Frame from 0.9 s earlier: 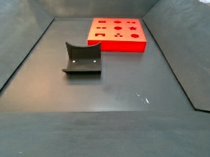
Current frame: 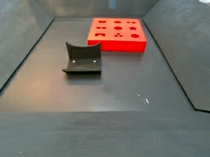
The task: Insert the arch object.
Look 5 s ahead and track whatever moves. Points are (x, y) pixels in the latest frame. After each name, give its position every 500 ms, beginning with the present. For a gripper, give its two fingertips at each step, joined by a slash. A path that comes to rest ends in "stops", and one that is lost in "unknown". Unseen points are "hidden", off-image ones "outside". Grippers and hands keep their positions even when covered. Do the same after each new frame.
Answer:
blue arch peg: (113, 3) (108, 6) (107, 9) (107, 12) (99, 12) (95, 15) (96, 13) (97, 17) (98, 21) (100, 22) (100, 25)
robot gripper: outside outside (110, 6)/(106, 4) (109, 9)/(106, 7) (100, 9)/(99, 7) (94, 13)/(95, 11) (95, 11)/(96, 9) (96, 16)/(97, 14) (98, 20)/(99, 18) (99, 20)/(100, 18) (99, 24)/(101, 22)

